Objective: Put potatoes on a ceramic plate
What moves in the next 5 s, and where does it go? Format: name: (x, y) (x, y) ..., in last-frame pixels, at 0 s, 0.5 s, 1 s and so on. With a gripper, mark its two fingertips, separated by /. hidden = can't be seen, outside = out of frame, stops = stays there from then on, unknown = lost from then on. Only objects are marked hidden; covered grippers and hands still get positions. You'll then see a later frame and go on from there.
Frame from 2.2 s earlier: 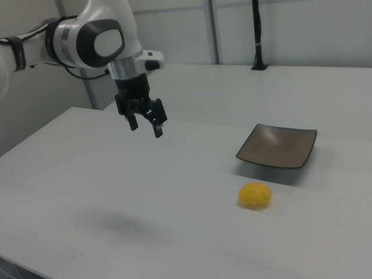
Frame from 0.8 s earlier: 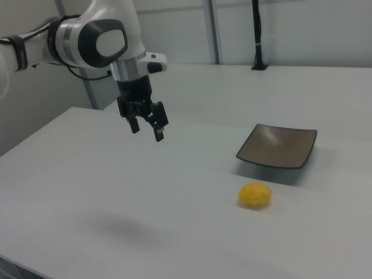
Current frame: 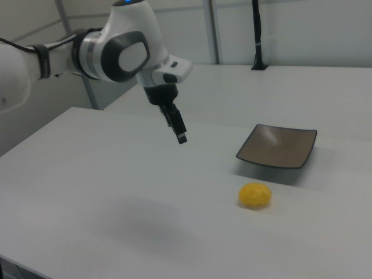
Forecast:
yellow potato: (255, 195) (255, 195) (255, 195) (255, 195) (255, 195) (255, 195) (255, 195) (255, 195) (255, 192) (256, 184) (256, 176)
gripper: (184, 142)/(175, 126) (195, 152)/(194, 133) (218, 167)/(221, 147) (233, 177)/(237, 157) (238, 183)/(243, 163) (244, 189)/(249, 169) (248, 198)/(253, 177) (252, 201)/(256, 180) (254, 202)/(257, 186) (254, 201)/(257, 185) (254, 186)/(257, 170)

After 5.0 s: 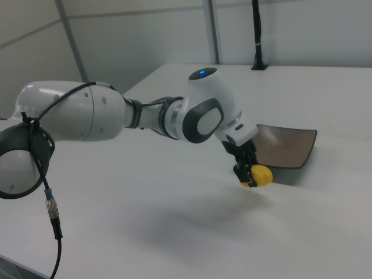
yellow potato: (256, 176) (261, 161) (266, 145) (270, 145) (274, 147) stops
gripper: (254, 186)/(257, 170) (260, 164)/(262, 147) (264, 154)/(264, 137) (268, 154)/(267, 136) (268, 154)/(266, 130) (268, 145)/(266, 122) (237, 148)/(227, 132) (200, 160)/(180, 150) (173, 144)/(151, 136) (150, 134)/(127, 128) (148, 133)/(126, 126)

